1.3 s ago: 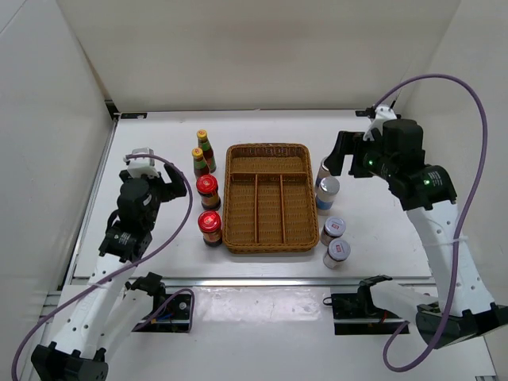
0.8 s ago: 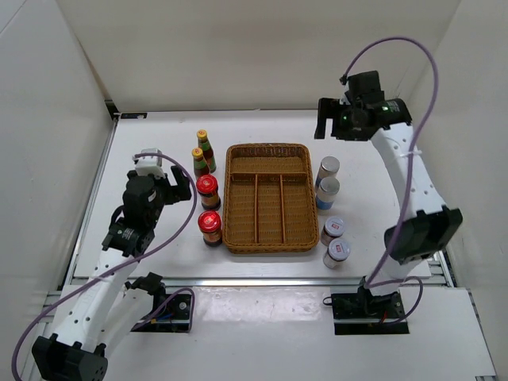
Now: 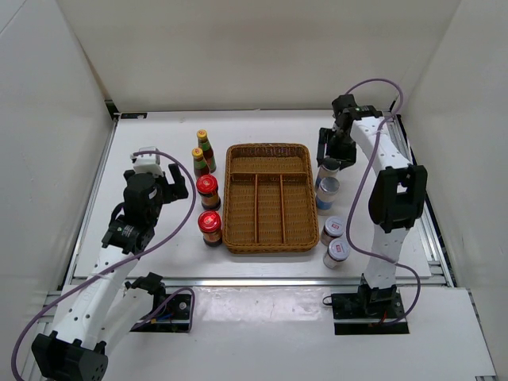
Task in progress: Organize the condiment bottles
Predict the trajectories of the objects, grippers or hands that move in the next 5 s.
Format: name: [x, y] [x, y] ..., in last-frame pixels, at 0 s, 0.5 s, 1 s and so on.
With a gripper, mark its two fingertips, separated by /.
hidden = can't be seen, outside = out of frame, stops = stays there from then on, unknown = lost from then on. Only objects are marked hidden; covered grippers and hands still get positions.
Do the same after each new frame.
silver-lid blue-label shaker: [326, 173] [312, 166] [298, 159] [287, 153] stops
silver-lid blue-label shaker: [326, 194] [326, 194] [326, 194] [326, 194] [326, 194] [326, 194] [291, 145] [263, 128] [255, 154] stops
robot's right gripper: [320, 165]/[340, 168] [319, 154]/[337, 153] [291, 137]/[308, 137] [278, 140]/[303, 138] [316, 148]/[346, 150] [317, 196]/[337, 198] [313, 159]/[332, 159] [247, 125]/[265, 120] [253, 156]/[268, 152] [250, 144]/[274, 137] [309, 160]/[340, 161]

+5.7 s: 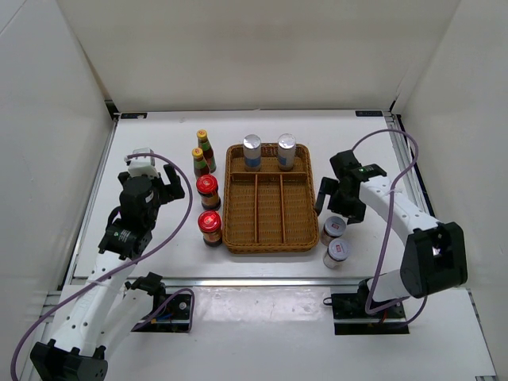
white-lid jar: [333, 230] [331, 234] [331, 234] [331, 234] [332, 230] [334, 213] [303, 184] [291, 186] [292, 187] [300, 193] [297, 195]
robot's right gripper: [319, 214]/[346, 221] [327, 220]/[339, 224] [329, 212]/[353, 221] [325, 220]/[349, 228] [324, 228]/[343, 235] [329, 214]/[348, 220] [293, 178]/[312, 180] [284, 178]/[302, 180] [285, 178]/[303, 181] [294, 184]/[312, 187] [291, 187]/[309, 189]

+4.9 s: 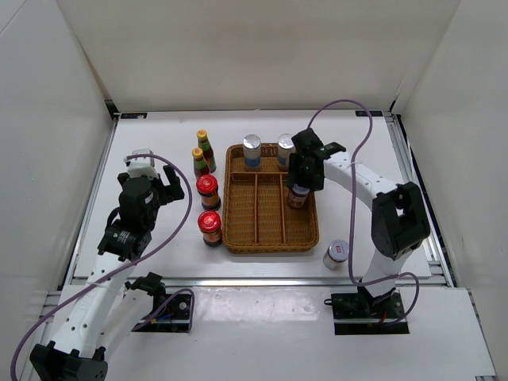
white-lid jar: [337, 253] [337, 253] [337, 253] [335, 254] [337, 229] [308, 218] [300, 218] [298, 214] stops
robot's left gripper: [149, 182]/[177, 177] [149, 182]/[177, 177] [148, 181]/[177, 177] [148, 181]/[176, 177] [148, 181]/[176, 177] [148, 181]/[176, 177] [148, 181]/[176, 177] [157, 181]/[184, 178] [189, 186]/[213, 187] [197, 181]/[222, 182] [197, 178]/[222, 178]
robot's right gripper: [291, 187]/[309, 189] [304, 181]/[332, 184] [330, 239]/[357, 251] [327, 246]/[345, 256] [332, 220]/[350, 230] [295, 211]/[314, 214] [290, 214]/[309, 217] [291, 191]/[320, 194] [319, 204]/[349, 204] [330, 211]/[362, 212] [330, 212]/[361, 213]

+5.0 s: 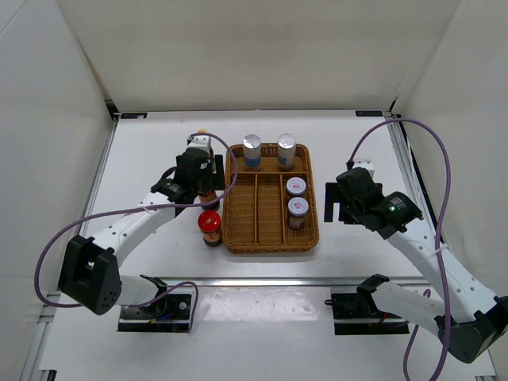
red-lid sauce jar: [209, 192] [209, 192] [208, 192] [213, 184] [258, 164] [267, 181] [270, 186] stops
red-lid sauce jar: [210, 228] [210, 228] [210, 228] [210, 228] [210, 228] [210, 228] [210, 228] [210, 228] [210, 228] [211, 224] [238, 198]
robot's left gripper: [197, 178]/[222, 178] [194, 181]/[220, 181] [196, 186]/[216, 186] [200, 170]/[222, 171] [251, 162]/[271, 167] [258, 176]/[281, 182] [215, 168]/[243, 175] [200, 216]/[227, 220] [195, 223]/[221, 224] [201, 218]/[223, 219] [220, 188]/[244, 191]

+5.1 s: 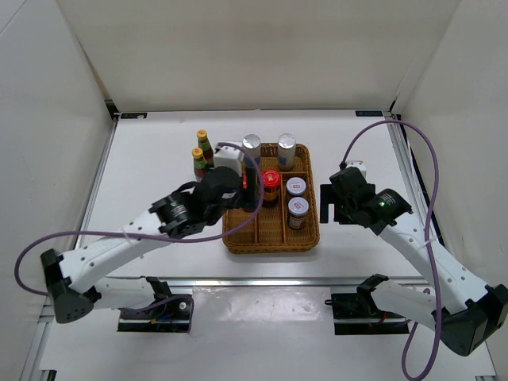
red-lid sauce jar: [245, 191] [269, 214] stops
yellow-cap sauce bottle: [202, 169] [202, 169] [202, 169] [202, 169] [202, 169] [202, 169] [201, 171] [207, 171] [230, 166] [238, 177] [241, 176]
robot's left gripper: [233, 184]/[257, 188] [262, 201]/[283, 207] [261, 196]/[287, 203] [175, 129]/[206, 123] [176, 143]/[203, 141] [188, 153]/[211, 152] [194, 158]/[204, 157] [196, 160]/[208, 160] [227, 153]/[239, 155] [228, 163]/[243, 165] [202, 142]/[228, 141]

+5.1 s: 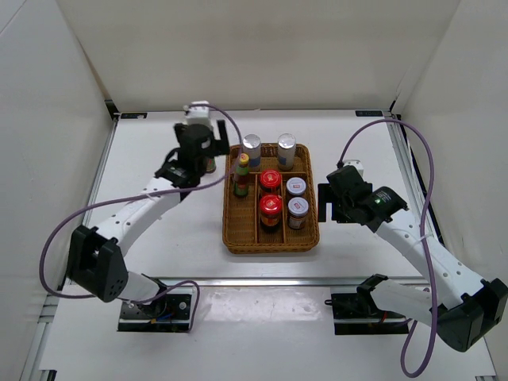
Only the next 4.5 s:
yellow-cap sauce bottle: [206, 152] [206, 152] [206, 152] [206, 146] [212, 169] [224, 205] [233, 213] [238, 209] stops
robot's left gripper: [196, 138]/[223, 136] [183, 127]/[207, 124] [192, 134]/[213, 132] [195, 138]/[205, 138] [189, 136]/[201, 137] [215, 189]/[226, 191] [229, 193]/[240, 195] [232, 188]/[243, 190] [225, 189]/[249, 192] [176, 165]/[208, 167]

